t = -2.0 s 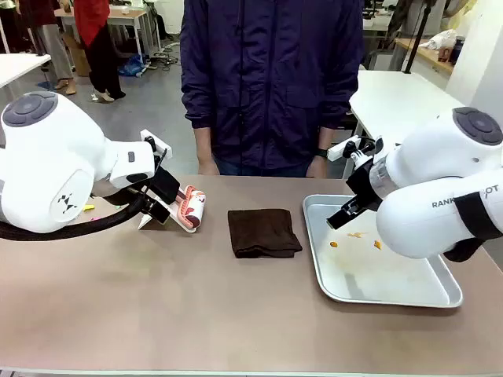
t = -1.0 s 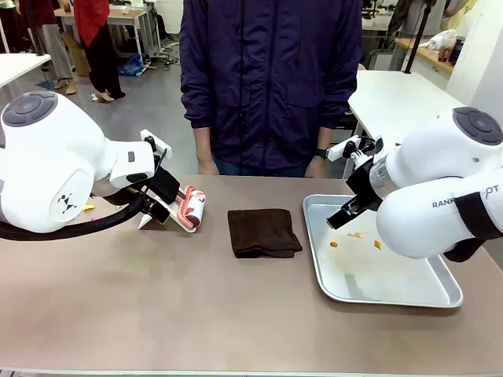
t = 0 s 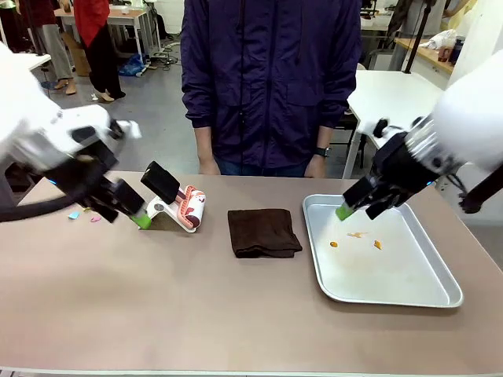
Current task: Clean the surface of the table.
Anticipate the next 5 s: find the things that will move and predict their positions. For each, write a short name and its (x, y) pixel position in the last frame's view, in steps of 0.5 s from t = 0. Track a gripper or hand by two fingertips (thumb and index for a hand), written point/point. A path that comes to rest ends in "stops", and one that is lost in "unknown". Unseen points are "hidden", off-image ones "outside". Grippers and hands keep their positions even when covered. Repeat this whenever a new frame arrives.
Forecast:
robot's left gripper: (146, 226)/(118, 220) (27, 163)/(19, 180) outside outside outside (42, 128)/(33, 156) (108, 148)/(84, 163) (139, 159)/(115, 171) (158, 164)/(136, 177) (162, 165)/(140, 179) (169, 176)/(146, 189)
robot's right gripper: (368, 216)/(340, 215) (427, 176)/(414, 145) (499, 201)/(500, 162) outside (500, 216)/(498, 178) (436, 188)/(414, 163) (352, 179)/(321, 165) (307, 215)/(274, 210) (302, 221)/(269, 217) stops

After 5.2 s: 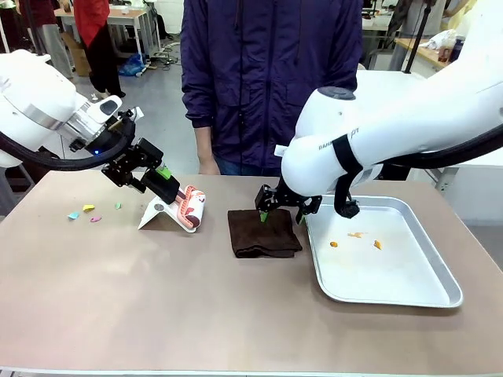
pink lint roller with black handle: (176, 196) (176, 196) (176, 196) (176, 196) (177, 195) (179, 190) (175, 170) (107, 147) (34, 148) (0, 174) (0, 181)
dark brown cloth: (263, 233) (263, 233) (263, 233) (263, 233) (262, 234) (260, 234) (258, 213) (291, 199) (360, 198) (434, 210) (448, 215)
robot's left gripper: (170, 179)/(147, 191) (169, 179)/(147, 191) (169, 181)/(149, 192) (166, 185)/(156, 190) (166, 186)/(161, 189) (167, 182)/(161, 185) (164, 164)/(160, 169) (92, 133)/(92, 142) outside outside outside
robot's right gripper: (296, 222)/(264, 218) (291, 225)/(259, 223) (292, 227)/(260, 225) (288, 230)/(265, 228) (278, 229)/(271, 228) (274, 229)/(271, 228) (262, 204)/(259, 202) (273, 156)/(273, 152) (371, 180)/(371, 175) (452, 191)/(453, 187) (459, 198)/(460, 194)

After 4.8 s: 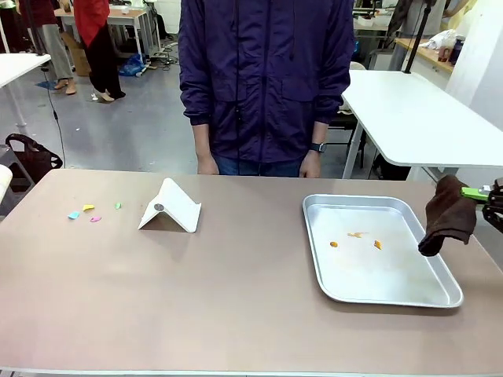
dark brown cloth: (449, 215) (448, 215) (448, 215) (448, 215) (445, 218) (437, 224) (430, 231) (418, 237) (398, 243) (376, 243) (351, 246)
hand on the right: (300, 174)/(306, 181) (299, 174)/(305, 181) (297, 172)/(299, 179) (309, 163)/(317, 176) (332, 156)/(356, 178) (333, 158)/(357, 180) (334, 159)/(358, 182) (335, 161)/(359, 183) (334, 162)/(357, 184) (307, 168)/(307, 178) (306, 173)/(308, 181)
robot's right gripper: (460, 197)/(461, 193) (459, 198)/(460, 194) (459, 198)/(460, 194) (459, 198)/(460, 194) (459, 198)/(460, 194) (456, 200)/(457, 197) (440, 216)/(439, 213) (420, 219)/(417, 218) (387, 231)/(384, 229) (361, 232)/(358, 231) (332, 240)/(330, 239)

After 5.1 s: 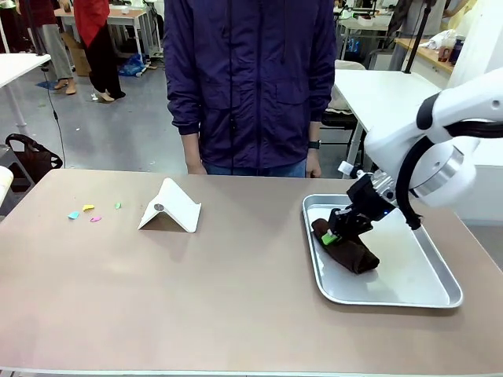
dark brown cloth: (346, 247) (346, 249) (360, 246) (382, 242) (395, 241) (377, 231) (367, 203) (411, 186) (452, 197) (478, 203) (479, 203)
hand on the left: (207, 178)/(201, 187) (201, 189)/(196, 197) (205, 183)/(200, 192) (218, 177)/(212, 186) (230, 176)/(224, 184) (234, 175)/(227, 183) (232, 172)/(226, 180) (230, 171)/(225, 178) (230, 171)/(224, 179) (231, 171)/(226, 179) (226, 171)/(220, 179)
hand on the right: (307, 174)/(311, 182) (308, 184)/(312, 192) (308, 178)/(313, 186) (308, 174)/(313, 183) (312, 176)/(317, 185) stops
robot's right gripper: (328, 242)/(325, 242) (328, 248)/(326, 248) (340, 244)/(338, 243) (370, 237)/(367, 236) (386, 234)/(384, 232) (375, 227)/(373, 225) (363, 185)/(362, 181) (436, 163)/(437, 158) (498, 180)/(500, 175) stops

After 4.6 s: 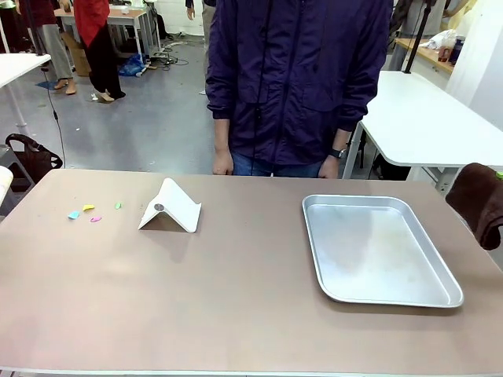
pink lint roller with black handle: (0, 182) (0, 182) (0, 182) (0, 192) (14, 199) (28, 205) (37, 207) (54, 204) (82, 199) (99, 195) (80, 175)
blue paper scrap: (74, 214) (74, 214) (74, 214) (74, 214) (74, 214) (74, 214) (74, 214) hidden hidden (132, 196) hidden
yellow paper scrap: (89, 207) (89, 207) (89, 207) (89, 207) (89, 207) (89, 207) (89, 207) (89, 207) hidden (125, 187) (112, 166)
pink paper scrap: (96, 219) (96, 219) (96, 219) (96, 219) (96, 219) (96, 219) (96, 219) (96, 219) hidden (125, 200) (108, 182)
hand on the left: (232, 170)/(226, 178) (224, 171)/(218, 179) (216, 172)/(210, 180) (220, 173)/(213, 180) (222, 173)/(216, 181) stops
hand on the right: (318, 176)/(324, 185) (312, 175)/(317, 184) (305, 174)/(310, 183) (308, 177)/(313, 185) stops
robot's left gripper: outside outside outside outside outside outside (13, 202)/(8, 208) (32, 199)/(27, 205) (64, 195)/(60, 200) (86, 191)/(81, 196) (64, 173)/(61, 179)

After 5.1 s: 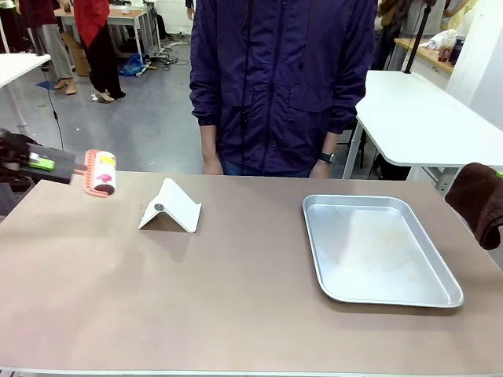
pink lint roller with black handle: (75, 170) hidden hidden hidden hidden (0, 188) (15, 177) (65, 173) (137, 177) (194, 180) (191, 187)
dark brown cloth: (479, 203) (479, 203) (479, 203) (479, 203) (479, 203) (478, 203) (418, 185) (363, 186) (321, 202) (288, 215) (281, 221)
yellow paper scrap: (108, 160) hidden hidden hidden hidden hidden (64, 162) (104, 166) (169, 173) (221, 178) (219, 186)
pink paper scrap: (104, 177) hidden hidden hidden hidden hidden (38, 192) (83, 194) (157, 196) (217, 197) (214, 204)
robot's left gripper: (49, 167)/(46, 173) outside outside outside outside outside outside (50, 134)/(51, 142) (162, 160)/(157, 165) (180, 172)/(175, 176) (183, 177)/(177, 180)
robot's right gripper: (497, 182)/(499, 177) (496, 182)/(499, 177) (496, 182)/(499, 177) (496, 182)/(499, 177) (496, 182)/(499, 177) (496, 182)/(498, 177) (437, 162)/(438, 158) (339, 154)/(338, 150) (286, 184)/(284, 181) (288, 197)/(286, 194) (286, 199)/(285, 196)

